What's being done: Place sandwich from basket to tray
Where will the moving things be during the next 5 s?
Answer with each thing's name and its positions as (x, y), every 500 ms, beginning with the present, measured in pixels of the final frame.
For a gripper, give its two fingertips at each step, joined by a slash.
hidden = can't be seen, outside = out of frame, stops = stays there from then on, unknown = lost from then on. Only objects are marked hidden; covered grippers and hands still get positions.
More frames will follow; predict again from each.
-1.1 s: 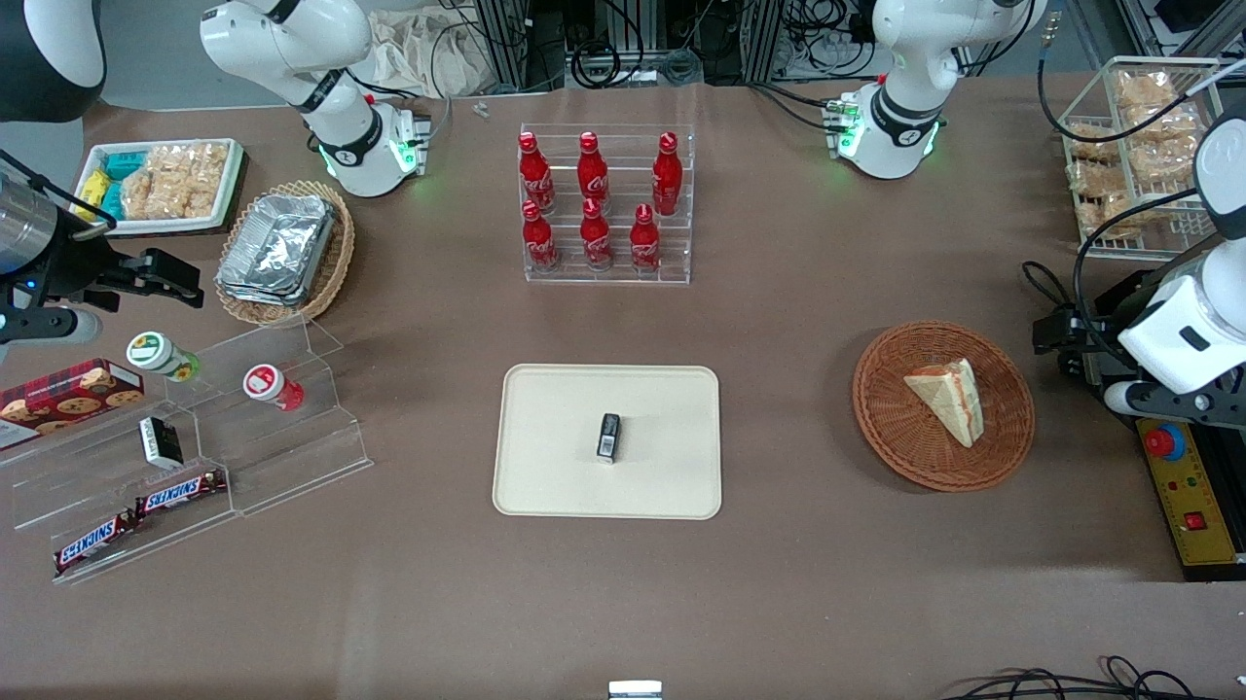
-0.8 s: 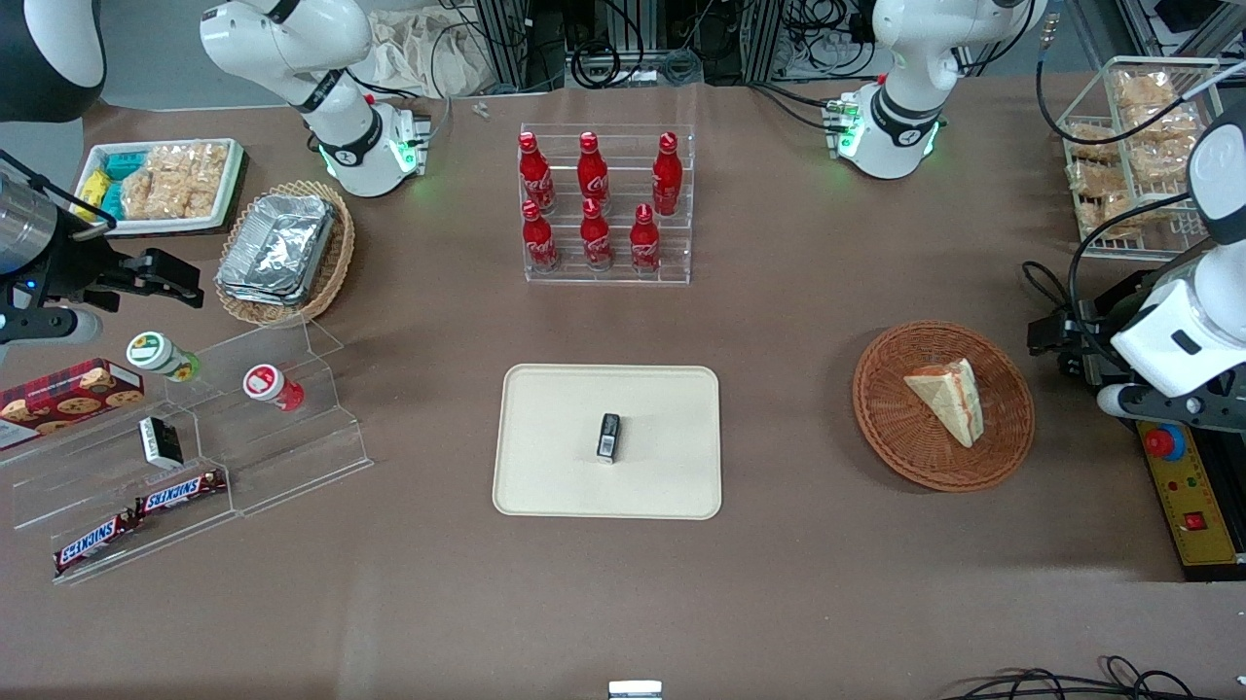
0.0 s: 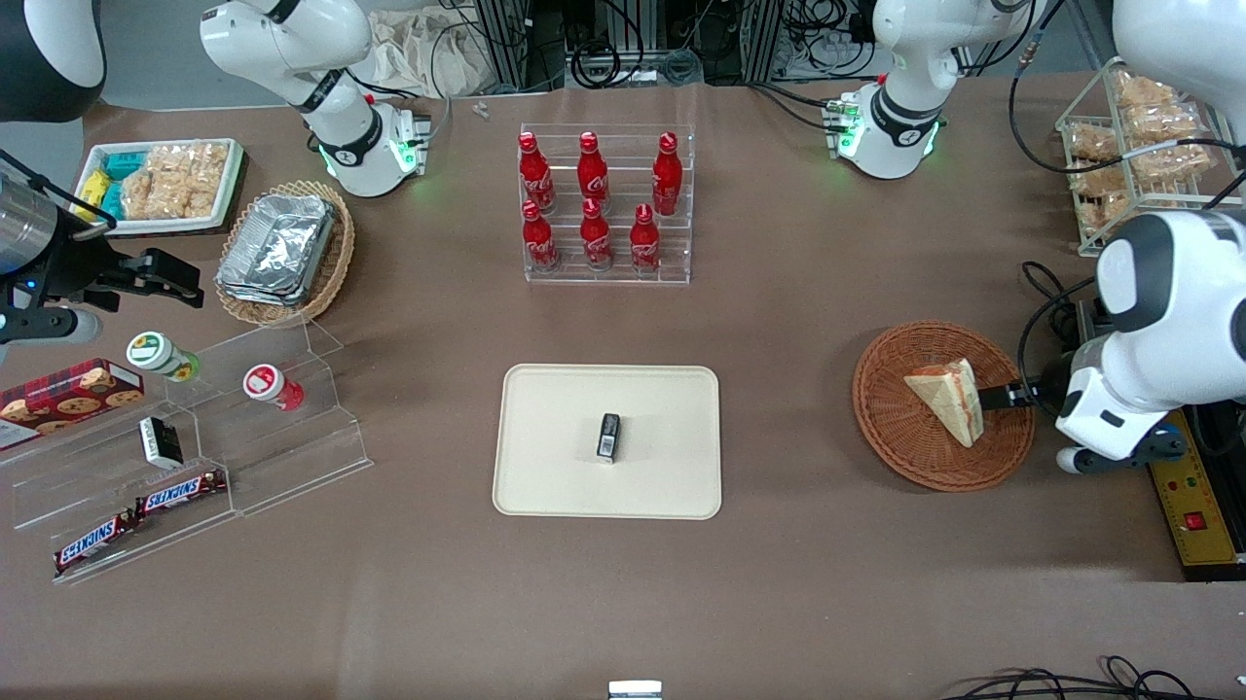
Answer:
triangular sandwich: (948, 399) (948, 399) (948, 399) (950, 401) (958, 404) (930, 393) (843, 385) hidden hidden (679, 437) (679, 437)
gripper: (987, 408)/(1047, 394) (955, 415)/(1002, 389) (943, 403)/(984, 377) (947, 404)/(968, 386) (965, 402)/(972, 395) (964, 377)/(975, 371) (776, 370)/(787, 368) (685, 408)/(694, 407) (677, 428)/(700, 427) (675, 427)/(729, 423) (762, 407)/(826, 399)

